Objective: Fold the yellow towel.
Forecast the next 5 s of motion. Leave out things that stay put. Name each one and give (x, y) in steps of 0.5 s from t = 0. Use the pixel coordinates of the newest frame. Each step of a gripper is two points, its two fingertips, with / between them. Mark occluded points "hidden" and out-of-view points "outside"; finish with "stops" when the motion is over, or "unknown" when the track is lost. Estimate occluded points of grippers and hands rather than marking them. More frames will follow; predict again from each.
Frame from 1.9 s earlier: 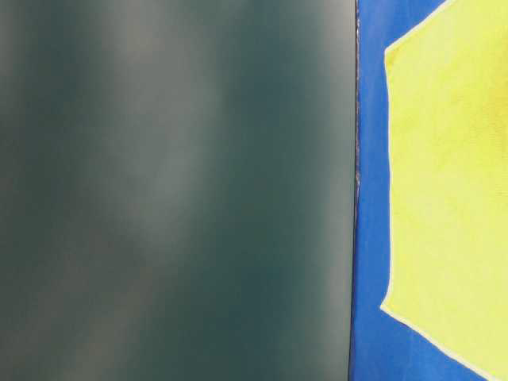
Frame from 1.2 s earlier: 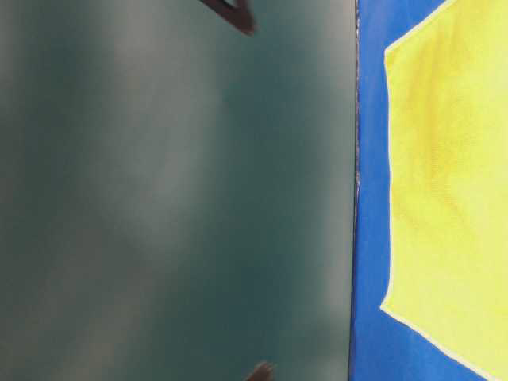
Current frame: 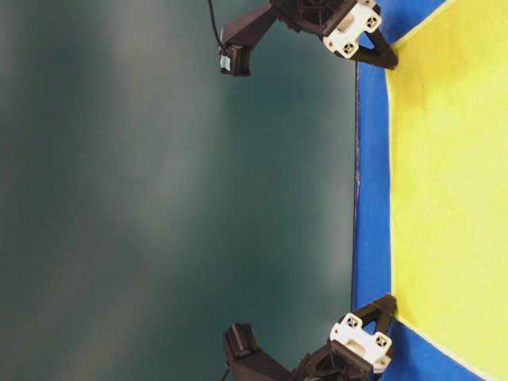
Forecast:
yellow towel: (451, 183) (443, 183) (427, 184) (445, 178) (467, 183) (471, 184) stops
left gripper: (390, 294)/(395, 299) (371, 300)/(376, 304) (330, 295)/(336, 300) (383, 318)/(389, 323) (446, 346)/(458, 357) (469, 350)/(482, 363) (440, 351)/(471, 371) (371, 333)/(395, 343) (424, 329)/(450, 331) (449, 318)/(456, 327) (445, 326)/(452, 334)
right gripper: (393, 69)/(398, 62) (367, 69)/(372, 62) (338, 66)/(343, 59) (362, 29)/(369, 22) (414, 8)/(421, 3) (443, 2)/(449, 0) outside (363, 9)/(376, 5) (431, 32)/(438, 22) (451, 37)/(457, 28) (448, 37)/(454, 28)

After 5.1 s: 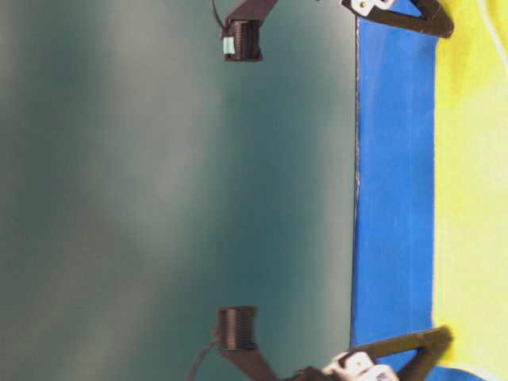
yellow towel: (471, 186) (401, 189) (381, 173) (389, 110) (383, 63) (432, 17) (443, 81) (441, 101) (444, 117) (449, 140) (449, 140)
left gripper: (444, 327)/(452, 335) (324, 329)/(332, 339) (313, 278)/(324, 288) (272, 85)/(286, 94) (277, 1)/(292, 11) outside (484, 73)/(497, 83) (500, 120)/(506, 133) (480, 151)/(506, 164) (400, 222)/(445, 237) (267, 316)/(286, 342)
right gripper: (448, 37)/(453, 28) (308, 34)/(315, 25) (282, 50)/(289, 42) (245, 113)/(252, 105) (257, 119)/(265, 112) outside (333, 152)/(340, 144) (335, 168)/(342, 161) (336, 172)/(343, 165) (310, 140)/(318, 134) (243, 52)/(252, 47)

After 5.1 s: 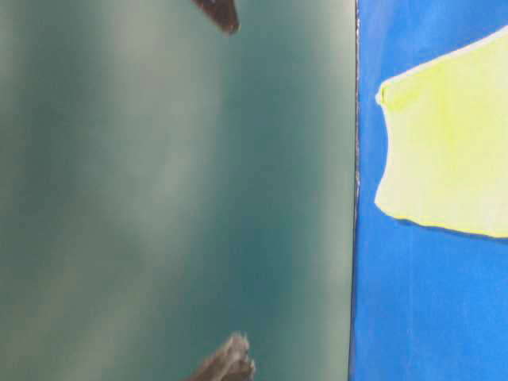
yellow towel: (449, 140) (449, 140) (449, 140) (449, 140) (450, 140) (444, 145) (435, 152) (423, 152) (413, 154) (445, 147) (466, 145)
left gripper: (240, 336)/(252, 364) (252, 369)/(260, 375) (274, 275)/(286, 280) (360, 210)/(369, 215) (392, 198)/(399, 203) (381, 199)/(388, 204) (362, 199)/(369, 204) (338, 202)/(344, 208) (331, 210)/(339, 216) (417, 215)/(428, 224) (478, 223)/(489, 232)
right gripper: (229, 33)/(238, 29) outside (282, 29)/(289, 23) (359, 88)/(365, 81) (391, 105)/(396, 97) (380, 105)/(385, 98) (360, 104)/(366, 98) (335, 105)/(340, 98) (326, 89)/(331, 82) (396, 71)/(403, 63) (454, 67)/(463, 59)

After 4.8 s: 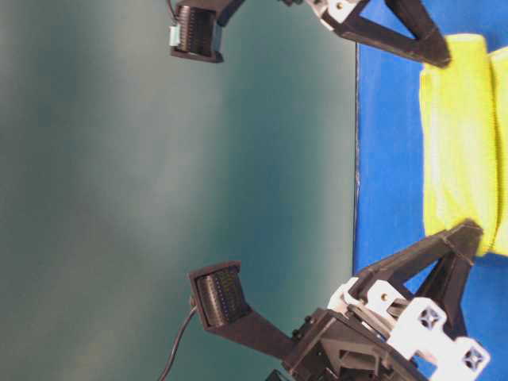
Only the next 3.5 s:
left gripper: (471, 221)/(483, 230) (491, 226)/(500, 234) (434, 251)/(460, 259) (314, 357)/(327, 369) outside outside outside outside
right gripper: (442, 67)/(451, 59) (474, 68)/(484, 58) (414, 52)/(437, 38) outside outside outside outside outside

